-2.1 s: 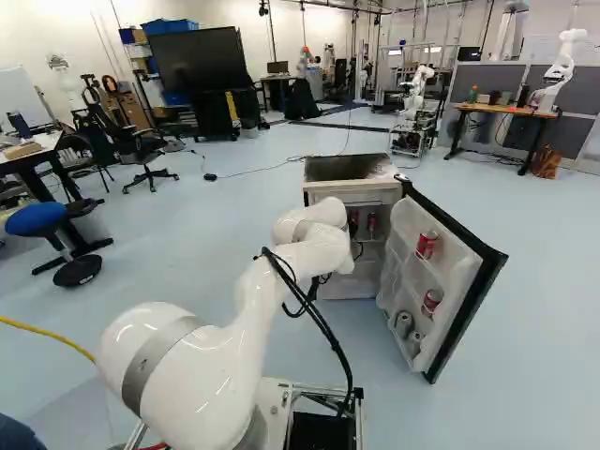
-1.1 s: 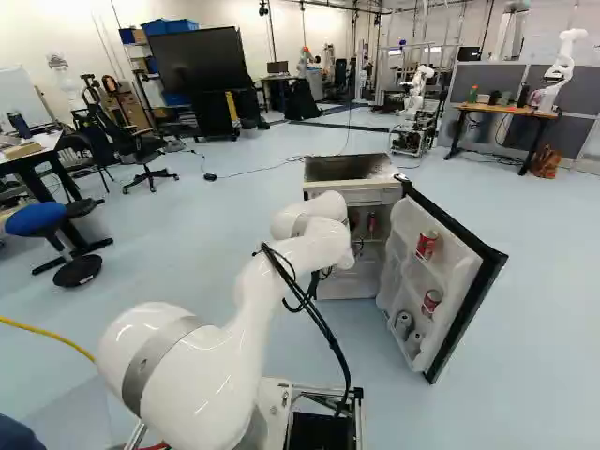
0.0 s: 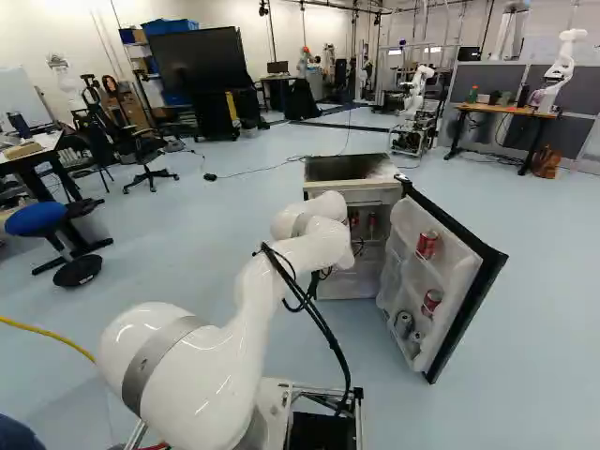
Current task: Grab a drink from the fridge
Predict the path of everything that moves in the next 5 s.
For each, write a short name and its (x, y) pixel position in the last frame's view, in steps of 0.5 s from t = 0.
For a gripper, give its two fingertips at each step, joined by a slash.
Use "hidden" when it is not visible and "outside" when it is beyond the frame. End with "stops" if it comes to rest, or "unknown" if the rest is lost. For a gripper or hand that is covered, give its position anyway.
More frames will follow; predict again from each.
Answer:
black robot gripper: (348, 222)/(333, 220) (349, 222)/(332, 220) (355, 222)/(332, 220) (359, 222)/(336, 220) (363, 222)/(340, 220) (366, 221)/(343, 219) (369, 221)/(346, 219) stops

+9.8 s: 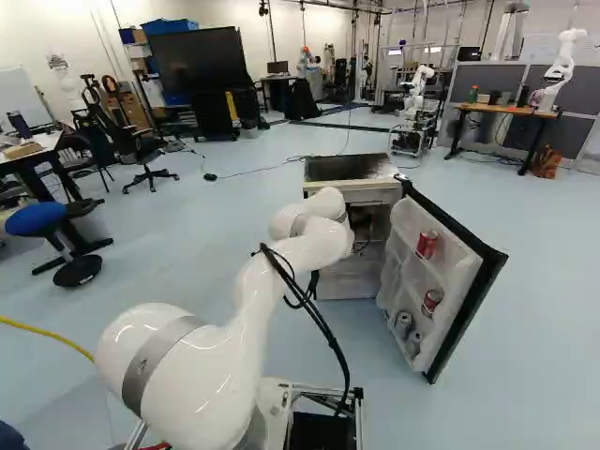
black robot gripper: (369, 217)/(350, 217) (371, 218)/(350, 217) (372, 221)/(349, 219) (371, 226)/(348, 224) (370, 231)/(346, 227) (370, 235)/(345, 231) (369, 240)/(343, 235) (367, 242)/(341, 238) (366, 245)/(339, 240) (365, 247)/(337, 241) (363, 249)/(334, 243)

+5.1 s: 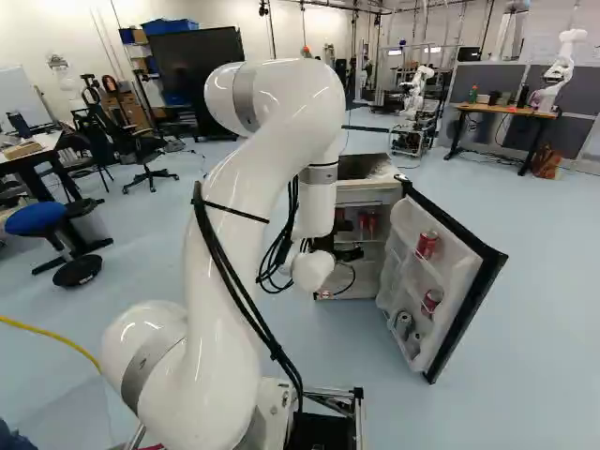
black robot gripper: (363, 249)/(334, 244) (362, 248)/(333, 241) (362, 247)/(332, 239) (362, 247)/(332, 239) (362, 246)/(332, 239) (363, 245)/(333, 238) (369, 246)/(340, 238) (380, 247)/(353, 237) (392, 246)/(364, 234) (403, 246)/(376, 231) (416, 249)/(391, 232)

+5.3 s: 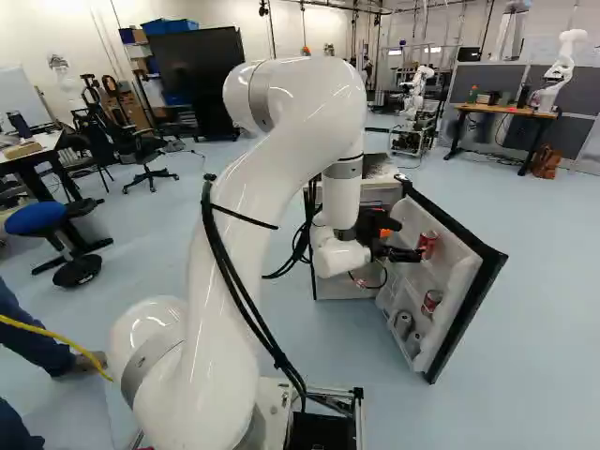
black robot gripper: (424, 251)/(400, 233) (425, 255)/(404, 235) (427, 257)/(408, 236) (430, 254)/(411, 233) (436, 254)/(415, 233) (437, 252)/(419, 235) (434, 249)/(421, 237) (433, 248)/(422, 238) (434, 246)/(422, 236) (432, 246)/(420, 236) (428, 248)/(416, 238)

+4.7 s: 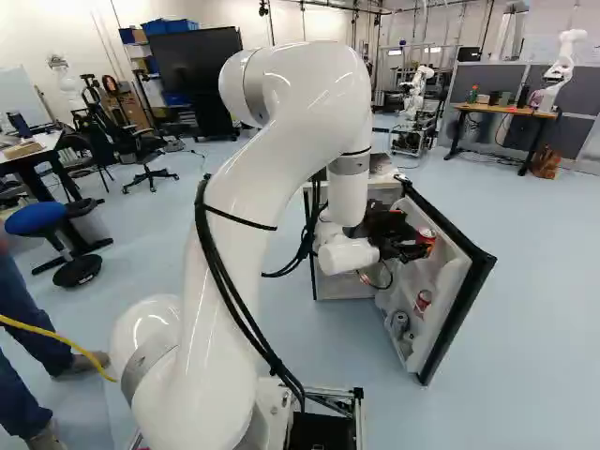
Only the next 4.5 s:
red soda can: (424, 243) (421, 244) (412, 238) (398, 231) (381, 223) (366, 211) (354, 196) (345, 183) (339, 177) (334, 172)
black robot gripper: (430, 247)/(418, 237) (427, 249)/(415, 239) (419, 244)/(406, 234) (405, 237)/(392, 228) (388, 227)/(374, 219) (373, 215)/(358, 207) (361, 200)/(346, 193) (353, 186)/(337, 180) (348, 179)/(332, 173) (343, 174)/(326, 169)

